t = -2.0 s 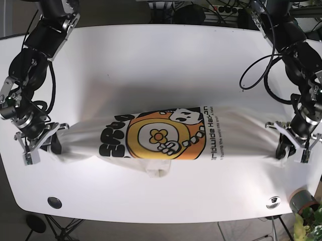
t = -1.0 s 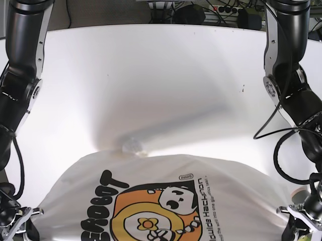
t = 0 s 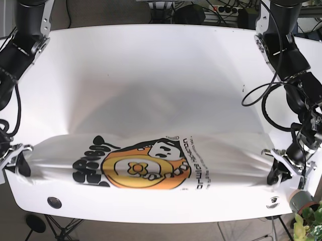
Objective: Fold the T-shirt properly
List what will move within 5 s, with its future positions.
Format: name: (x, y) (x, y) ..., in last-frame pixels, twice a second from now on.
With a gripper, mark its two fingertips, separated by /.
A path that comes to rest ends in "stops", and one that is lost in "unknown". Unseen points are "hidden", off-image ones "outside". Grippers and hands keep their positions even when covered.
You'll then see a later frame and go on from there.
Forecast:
white printed T-shirt: (151, 162) (147, 128) (156, 114) (164, 101) (166, 95) stops
robot's left gripper: (274, 181)/(272, 181) (273, 138)/(272, 137) (272, 103)/(270, 102) (276, 82)/(274, 81) (282, 80)/(272, 77) (286, 92)/(274, 88) (290, 95)/(278, 91) (294, 100)/(282, 97) (299, 102)/(287, 100) stops
robot's right gripper: (27, 172)/(25, 172) (42, 114)/(41, 115) (55, 85)/(53, 85) (62, 67)/(60, 67) (70, 64)/(50, 63) (66, 76)/(46, 75) (65, 92)/(45, 90) (72, 109)/(54, 107) (80, 130)/(61, 127) (93, 131)/(76, 128) (99, 132)/(86, 129)

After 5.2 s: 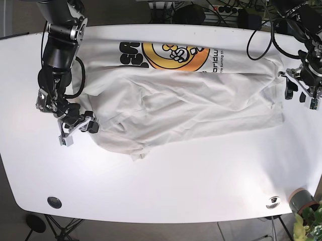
robot's left gripper: (300, 102)/(288, 99) (308, 109)/(296, 108) (300, 117)/(289, 118) (293, 120)/(279, 121) (285, 115)/(271, 116) (284, 117)/(271, 119) (267, 122)/(255, 123) (273, 117)/(260, 118) (276, 116)/(263, 117) (270, 116)/(269, 116) (270, 117)/(269, 117)

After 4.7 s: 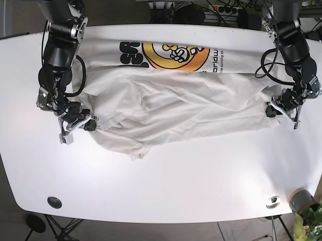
white printed T-shirt: (166, 92) (167, 93) (163, 119) (159, 163) (180, 196) (185, 211) (155, 195) (158, 157) (159, 141) (162, 126) (165, 116)
robot's left gripper: (270, 115)/(269, 115) (270, 124)/(269, 124) (273, 156)/(272, 156) (272, 207)/(272, 207) outside outside (304, 222)/(304, 222) (288, 167)/(287, 167) (285, 119)/(285, 119) (283, 89)/(282, 89) (289, 81)/(288, 81)
robot's right gripper: (93, 128)/(92, 128) (90, 132)/(89, 132) (74, 158)/(73, 158) (57, 204)/(56, 204) outside outside (30, 219)/(29, 219) (29, 166)/(28, 166) (36, 116)/(35, 116) (50, 86)/(49, 86) (52, 75)/(51, 75)

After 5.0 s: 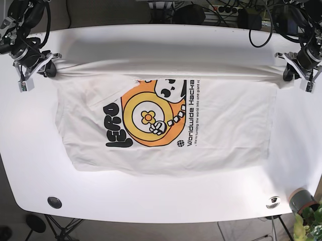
white printed T-shirt: (165, 116) (165, 123) (164, 119) (165, 118) (165, 118) (165, 118) (165, 118) (165, 118) (166, 115) (172, 100) (174, 94)
robot's left gripper: (289, 81)/(288, 81) (286, 101)/(285, 101) (280, 110)/(279, 110) (278, 113)/(269, 110) (285, 121)/(272, 118) (283, 104)/(270, 100) (279, 92)/(267, 89) (276, 91)/(267, 89) (273, 86)/(272, 86) (285, 66)/(284, 66) (291, 56)/(283, 54)
robot's right gripper: (52, 75)/(51, 75) (50, 90)/(49, 90) (60, 95)/(59, 95) (66, 99)/(61, 98) (62, 105)/(43, 105) (62, 84)/(44, 84) (66, 78)/(49, 77) (64, 75)/(55, 74) (60, 73)/(58, 72) (61, 61)/(59, 61) (63, 52)/(57, 52)

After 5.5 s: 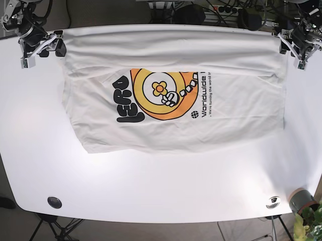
robot's left gripper: (292, 57)/(282, 54) (294, 85)/(284, 82) (293, 106)/(283, 104) (292, 111)/(282, 109) (290, 107)/(281, 105) (290, 106)/(281, 104) (290, 113)/(281, 112) (297, 132)/(280, 137) (282, 136)/(266, 141) (274, 137)/(271, 137) (281, 140)/(279, 140)
robot's right gripper: (64, 56)/(49, 55) (73, 72)/(58, 72) (77, 99)/(62, 100) (72, 131)/(56, 130) (83, 150)/(69, 148) (98, 146)/(84, 144) (97, 144)/(96, 144) (97, 144)/(96, 143) (98, 144)/(96, 143) (97, 144)/(96, 144) (95, 152)/(93, 152)

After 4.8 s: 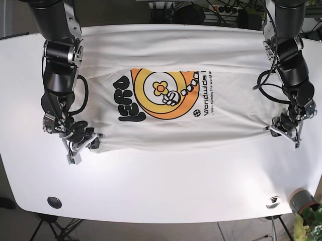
white printed T-shirt: (174, 90) (174, 93) (174, 90) (175, 80) (177, 71) (178, 66) (178, 66) (178, 65) (178, 66) (179, 75) (175, 89)
robot's left gripper: (276, 134)/(275, 134) (279, 147)/(278, 147) (284, 139)/(283, 139) (286, 121)/(285, 121) (288, 100)/(287, 100) (285, 84)/(284, 84) (293, 88)/(280, 85) (285, 102)/(271, 98) (278, 75)/(265, 71) (274, 85)/(264, 83) (268, 92)/(259, 90)
robot's right gripper: (96, 146)/(95, 146) (89, 153)/(87, 153) (77, 143)/(76, 143) (74, 119)/(73, 119) (78, 94)/(76, 94) (80, 82)/(78, 82) (81, 77)/(62, 77) (91, 93)/(73, 95) (96, 79)/(85, 79) (92, 91)/(83, 91) (82, 106)/(71, 105)

